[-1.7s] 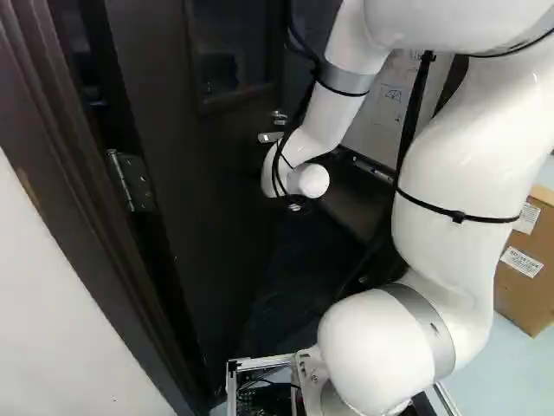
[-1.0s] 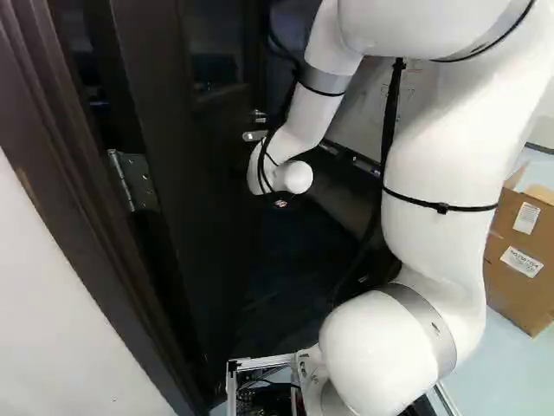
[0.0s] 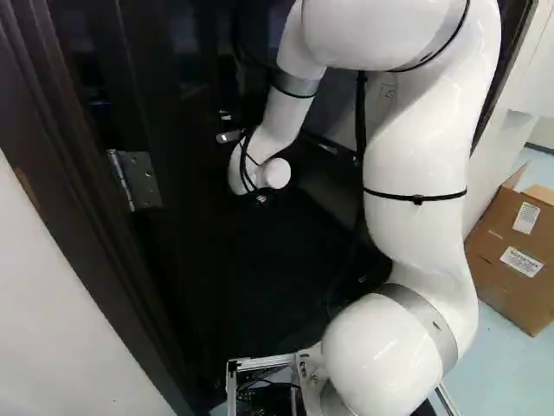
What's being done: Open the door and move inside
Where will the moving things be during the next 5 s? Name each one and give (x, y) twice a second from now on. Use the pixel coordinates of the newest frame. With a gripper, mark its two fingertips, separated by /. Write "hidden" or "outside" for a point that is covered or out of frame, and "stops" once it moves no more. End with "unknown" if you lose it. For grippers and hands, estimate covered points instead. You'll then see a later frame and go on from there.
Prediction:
dark brown door with window: (180, 159) (172, 161) (164, 163) (155, 165) (147, 167) (141, 168) stops
robot's right gripper: (212, 169)/(243, 160) (199, 170)/(229, 159) (188, 170)/(218, 158) (176, 171)/(206, 158) (164, 174)/(191, 155) (148, 172)/(179, 158) (134, 172)/(167, 161) (147, 168)/(180, 159) (162, 165)/(194, 158) (169, 164)/(200, 158) (178, 162)/(210, 156)

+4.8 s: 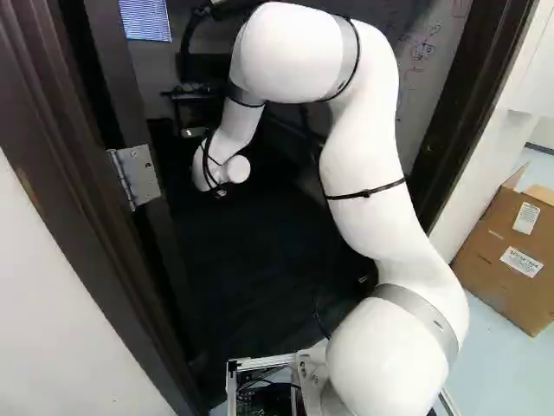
dark brown door with window: (138, 169) (138, 169) (138, 169) (138, 169) (138, 169) (138, 169) (138, 169) (136, 170) (133, 172) (129, 175) (123, 177)
robot's right gripper: (173, 163)/(205, 157) (188, 160)/(220, 155) (211, 159)/(243, 155) (241, 163)/(273, 160) (264, 173)/(299, 170) (279, 182)/(315, 180) (286, 188)/(323, 186) stops

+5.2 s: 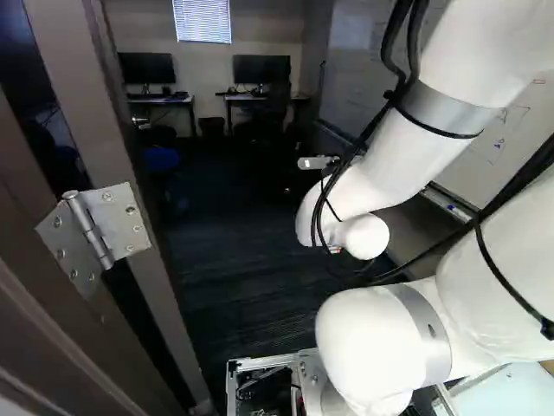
dark brown door with window: (121, 178) (120, 181) (104, 192) (85, 209) (75, 219) (67, 235) (59, 266) (51, 302) (43, 342) (38, 365) (36, 374)

